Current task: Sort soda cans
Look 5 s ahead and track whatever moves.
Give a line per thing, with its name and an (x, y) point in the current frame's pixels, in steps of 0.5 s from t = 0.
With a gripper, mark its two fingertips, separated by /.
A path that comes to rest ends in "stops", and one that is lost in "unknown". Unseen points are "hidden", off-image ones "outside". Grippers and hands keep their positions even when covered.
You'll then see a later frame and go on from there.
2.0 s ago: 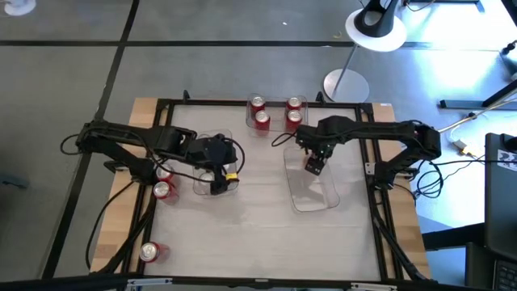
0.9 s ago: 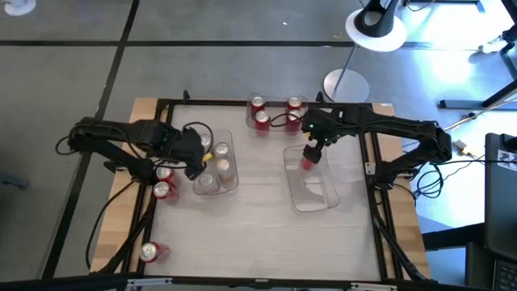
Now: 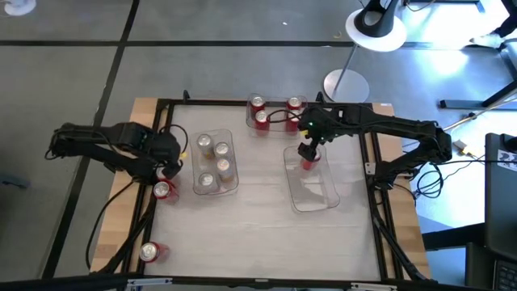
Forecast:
red soda can: (168, 175) (168, 175) (168, 175) (168, 175) (168, 175) (168, 175) hidden hidden hidden hidden (213, 156)
robot's left gripper: (162, 154)/(174, 167) (159, 168)/(170, 180) (160, 164)/(172, 176) (164, 167)/(174, 181) (166, 169)/(173, 181) (171, 167)/(178, 180) (178, 162)/(186, 175) (178, 159)/(188, 174) (180, 167)/(189, 179) (172, 157)/(180, 169) (207, 148)/(213, 162)
robot's right gripper: (299, 149)/(308, 133) (298, 149)/(308, 133) (296, 148)/(306, 132) (296, 148)/(305, 132) (296, 148)/(305, 131) (296, 148)/(305, 131) (296, 148)/(305, 131) (294, 147)/(303, 130) (290, 145)/(298, 127) (295, 148)/(304, 131) (293, 167)/(299, 149)

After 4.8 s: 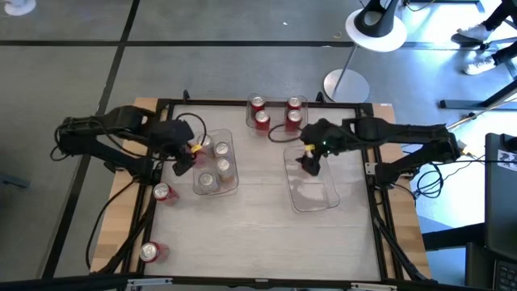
red soda can: (191, 150) (247, 167) (261, 171) (271, 162) (281, 152) (286, 153) stops
clear plastic tray: (311, 179) (311, 179) (311, 179) (311, 179) (311, 179) (309, 179) (306, 179) (298, 174) stops
robot's left gripper: (187, 149)/(194, 162) (241, 159)/(243, 174) (258, 159)/(258, 176) (260, 156)/(260, 172) (273, 142)/(276, 157) (288, 142)/(291, 157) (287, 152)/(290, 166) (284, 143)/(285, 158) (283, 143)/(284, 160) (270, 139)/(273, 157) (213, 162)/(218, 181)
robot's right gripper: (296, 160)/(304, 141) (284, 165)/(284, 161) (276, 174)/(276, 174) (281, 172)/(281, 172) (326, 156)/(326, 156) (333, 152)/(333, 151) (328, 159)/(328, 159) (322, 165)/(322, 165) (321, 165)/(321, 165) (320, 165)/(320, 165) (315, 172)/(318, 168)

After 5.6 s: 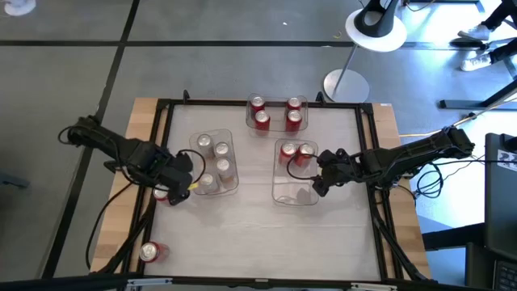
red soda can: (166, 194) hidden hidden hidden hidden (197, 205) (235, 190) (273, 175) (294, 167) (302, 171) (303, 172)
robot's left gripper: (177, 171)/(184, 188) (165, 176)/(172, 193) (155, 182)/(159, 200) (159, 185)/(163, 202) (165, 190)/(169, 204) (182, 197)/(185, 211) (224, 186)/(226, 202) (261, 163)/(263, 178) (284, 156)/(286, 169) (296, 161)/(296, 175) (304, 160)/(303, 177)
robot's right gripper: (311, 178)/(320, 166) (309, 180)/(317, 167) (304, 182)/(311, 169) (303, 182)/(310, 169) (309, 188)/(315, 174) (311, 192)/(316, 178) (318, 205)/(322, 192) (328, 217)/(332, 202) (327, 216)/(331, 201) (323, 211)/(328, 196) (321, 210)/(327, 195)

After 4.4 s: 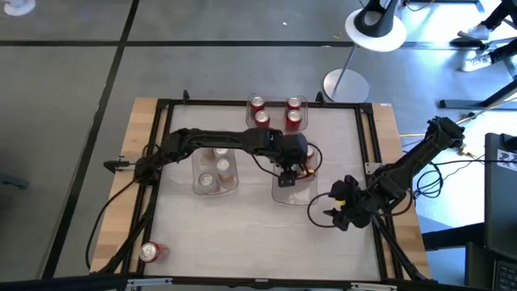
robot's left gripper: (297, 160)/(297, 174) (302, 161)/(302, 177) (301, 160)/(301, 177) (272, 160)/(269, 179) (235, 161)/(236, 180) (194, 191)/(200, 209) (166, 221)/(174, 238) (149, 244)/(156, 263) (143, 243)/(149, 262) stops
robot's right gripper: (324, 213)/(329, 198) (322, 211)/(327, 196) (321, 210)/(327, 195) (321, 211)/(326, 196) (320, 207)/(326, 192) (321, 205)/(327, 189) stops

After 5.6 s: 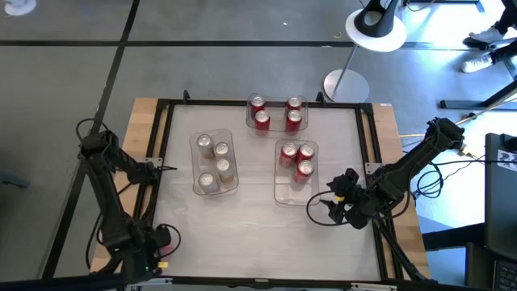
red soda can: (161, 251) (203, 238) (266, 193) (267, 190) (267, 174) (279, 167) (286, 170) stops
robot's left gripper: (155, 245)/(159, 262) (194, 232)/(198, 249) (253, 187)/(254, 204) (259, 182)/(259, 200) (269, 167)/(269, 184) (280, 159)/(282, 175) (285, 163)/(288, 178) (286, 161)/(289, 179) (275, 154)/(278, 173) (249, 166)/(253, 182) (240, 165)/(245, 181)
robot's right gripper: (320, 200)/(327, 186) (315, 212)/(319, 196) (296, 203)/(296, 199) (283, 192)/(283, 192) (280, 185)/(280, 185) (313, 166)/(313, 165) (312, 169)/(312, 169) (311, 170)/(311, 170) (311, 175)/(314, 166) (307, 172)/(311, 163) (306, 172)/(309, 162)

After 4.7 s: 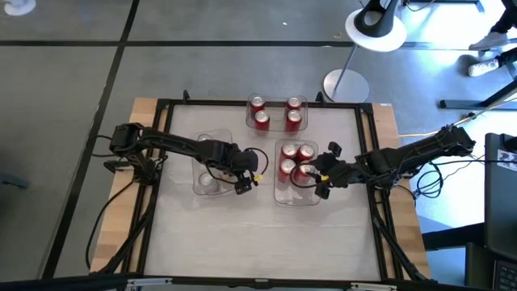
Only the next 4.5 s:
clear plastic tray: (277, 114) (277, 114) (277, 114) (277, 114) (277, 114) (275, 114) (268, 114) (257, 115) stops
robot's left gripper: (244, 165)/(249, 180) (237, 167)/(242, 183) (233, 172)/(237, 188) (243, 145)/(250, 161) (239, 143)/(246, 159) (240, 143)/(246, 159) (239, 141)/(246, 158) (239, 141)/(246, 158) (239, 141)/(246, 158) (237, 138)/(241, 151)
robot's right gripper: (306, 173)/(309, 163) (306, 172)/(309, 162) (306, 172)/(309, 162) (307, 144)/(312, 135) (319, 120)/(319, 119) (304, 118)/(304, 118) (295, 119)/(295, 118) (285, 117)/(285, 117) (283, 113)/(283, 113) (305, 110)/(305, 110)

